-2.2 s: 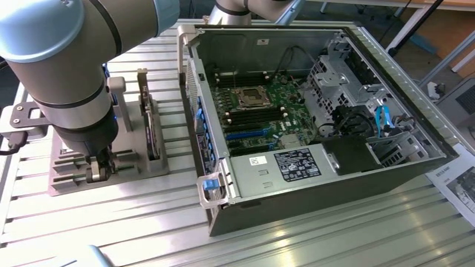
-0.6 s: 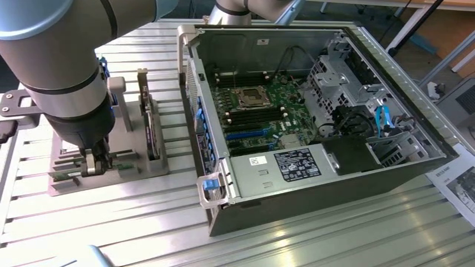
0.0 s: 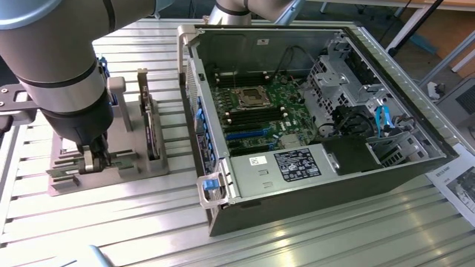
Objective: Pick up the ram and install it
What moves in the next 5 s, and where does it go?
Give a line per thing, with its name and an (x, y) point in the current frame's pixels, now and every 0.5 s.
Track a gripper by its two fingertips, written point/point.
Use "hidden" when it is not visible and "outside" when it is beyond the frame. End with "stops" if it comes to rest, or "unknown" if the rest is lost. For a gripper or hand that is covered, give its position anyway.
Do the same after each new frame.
green RAM stick: (91, 167) (89, 164) (86, 161) (83, 158) (78, 151) (74, 147) (71, 143) (69, 139) (67, 136) (65, 133) (63, 130)
black two-finger gripper: (105, 164)/(105, 161) (104, 161)/(104, 158) (101, 158)/(101, 155) (99, 154)/(99, 151) (94, 148)/(94, 145) (91, 144)/(91, 141) (88, 140)/(88, 137) (87, 136)/(87, 134) (85, 133)/(85, 130) (83, 130)/(83, 127) (81, 127)/(81, 124)

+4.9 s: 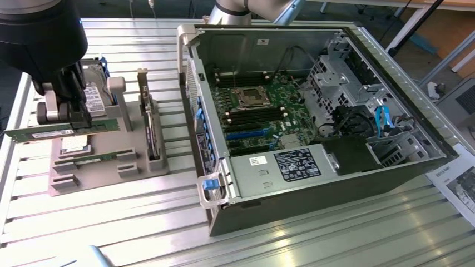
green RAM stick: (63, 131) (61, 129) (58, 125) (55, 123) (55, 121) (57, 121) (64, 120) (73, 119) (81, 119) (90, 118) (95, 117)
black two-finger gripper: (82, 128)/(82, 125) (80, 125)/(80, 122) (78, 121)/(78, 118) (76, 119)/(76, 116) (76, 118)/(76, 115) (78, 117)/(78, 114) (85, 117)/(85, 114) (93, 116)/(93, 113) (101, 115)/(101, 112) (109, 114)/(109, 111) (114, 113)/(114, 111)

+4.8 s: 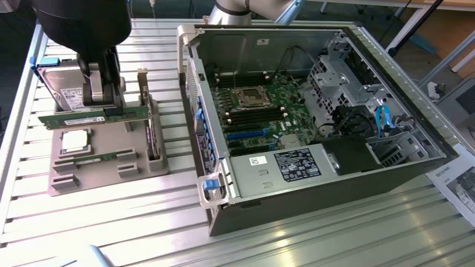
green RAM stick: (95, 117) (95, 117) (93, 115) (92, 113) (94, 112) (101, 112) (109, 111) (118, 111) (127, 110) (135, 109) (143, 108)
black two-finger gripper: (114, 113)/(114, 111) (113, 113)/(113, 110) (113, 111)/(113, 108) (112, 109)/(112, 106) (114, 108)/(114, 105) (120, 108)/(120, 105) (128, 107)/(128, 104) (137, 106)/(137, 103) (146, 105)/(146, 102) (154, 105)/(154, 102) (162, 104)/(162, 101)

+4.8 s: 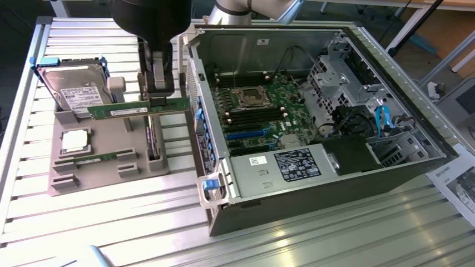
green RAM stick: (140, 108) (149, 107) (156, 107) (162, 106) (172, 106) (180, 105) (187, 104) (196, 103) (205, 103) (213, 102) (223, 101)
black two-finger gripper: (158, 105)/(158, 102) (167, 104)/(167, 101) (174, 103)/(174, 100) (180, 102)/(180, 99) (191, 101)/(191, 98) (197, 101)/(197, 98) (205, 100)/(205, 97) (213, 100)/(213, 97) (222, 99)/(222, 96) (231, 98)/(231, 95) (240, 97)/(240, 95)

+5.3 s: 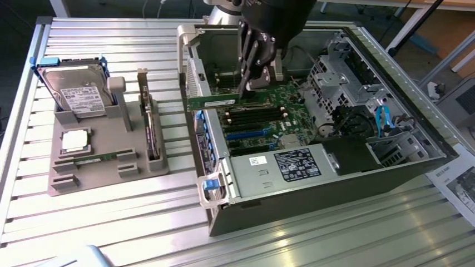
green RAM stick: (229, 100) (236, 99) (243, 98) (251, 98) (258, 98) (265, 97) (275, 96) (284, 95) (294, 94) stops
black two-finger gripper: (246, 97)/(246, 94) (253, 96)/(253, 93) (261, 96)/(261, 93) (268, 95)/(268, 92) (275, 95)/(275, 92) (282, 94)/(282, 91) (292, 93)/(292, 90) (302, 92)/(301, 89) (311, 91)/(311, 88) stops

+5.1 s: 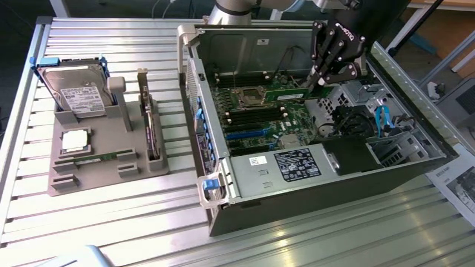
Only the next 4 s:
green RAM stick: (298, 94) (295, 89) (292, 83) (287, 76) (286, 74) (285, 73) (283, 74) (282, 76) (281, 78)
black two-finger gripper: (315, 91)/(314, 88) (312, 86)/(311, 83) (309, 79)/(308, 77) (304, 73)/(304, 70) (303, 70)/(302, 67) (302, 69)/(301, 66) (300, 71)/(300, 68) (299, 72)/(299, 69) (298, 74)/(297, 71)

